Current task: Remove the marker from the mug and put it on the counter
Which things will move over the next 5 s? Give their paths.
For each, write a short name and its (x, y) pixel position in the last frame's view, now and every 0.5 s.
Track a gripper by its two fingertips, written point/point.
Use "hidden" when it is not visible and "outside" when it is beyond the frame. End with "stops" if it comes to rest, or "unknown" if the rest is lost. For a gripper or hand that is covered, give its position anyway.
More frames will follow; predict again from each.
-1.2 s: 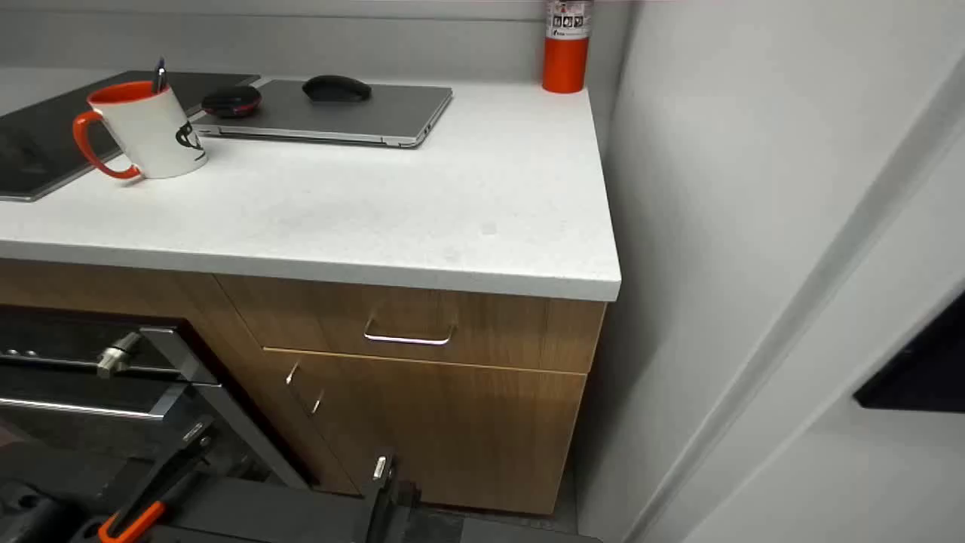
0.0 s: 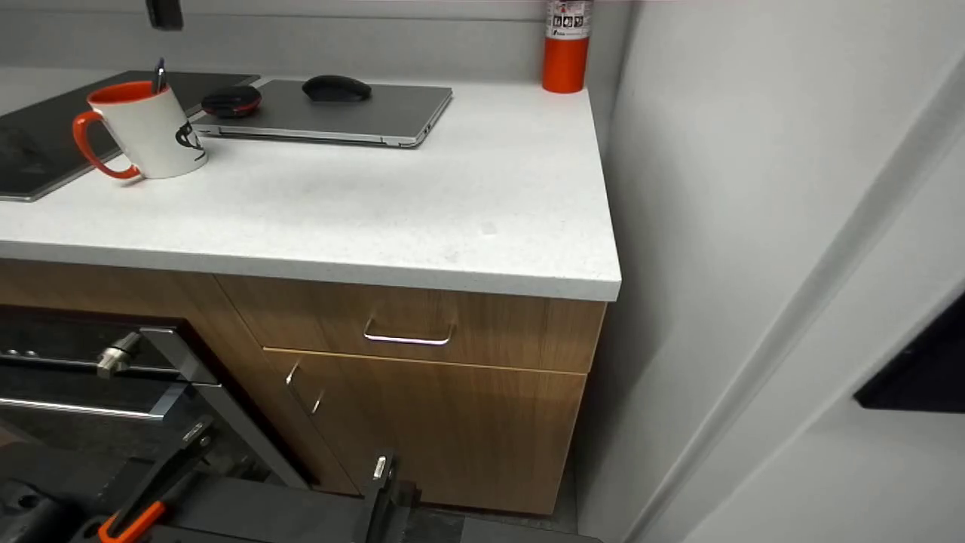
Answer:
black pen: (154, 109) (154, 109) (154, 109) (154, 109) (154, 109) (154, 109) (154, 109) (154, 109) (153, 109) (152, 104) (150, 72)
gripper: (168, 26)/outside (169, 30)/outside (159, 63)/(53, 28) (154, 73)/(54, 42) (159, 69)/(60, 38) (182, 57)/(93, 30) (199, 76)/(119, 53) (206, 84)/(129, 61) (182, 80)/(139, 67) (169, 74)/(159, 71) (164, 38)/(154, 34)

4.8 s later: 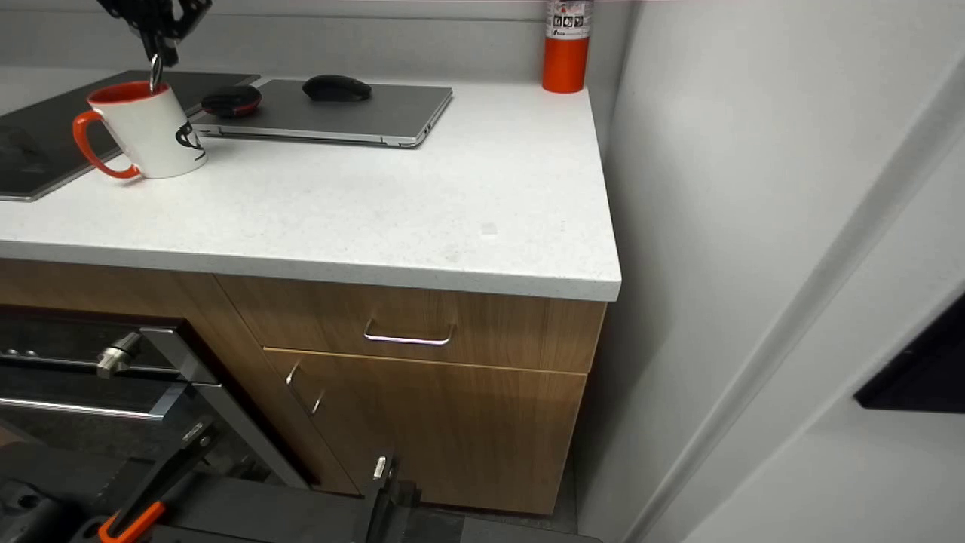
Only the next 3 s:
black pen: (151, 95) (148, 37) (185, 92) (224, 155) (242, 173) (254, 180) (265, 187)
gripper: (169, 62)/(160, 59) outside (242, 28)/(233, 25) (260, 116)/(252, 114) (285, 136)/(274, 133) (315, 120)/(271, 107) (312, 113)/(253, 95)

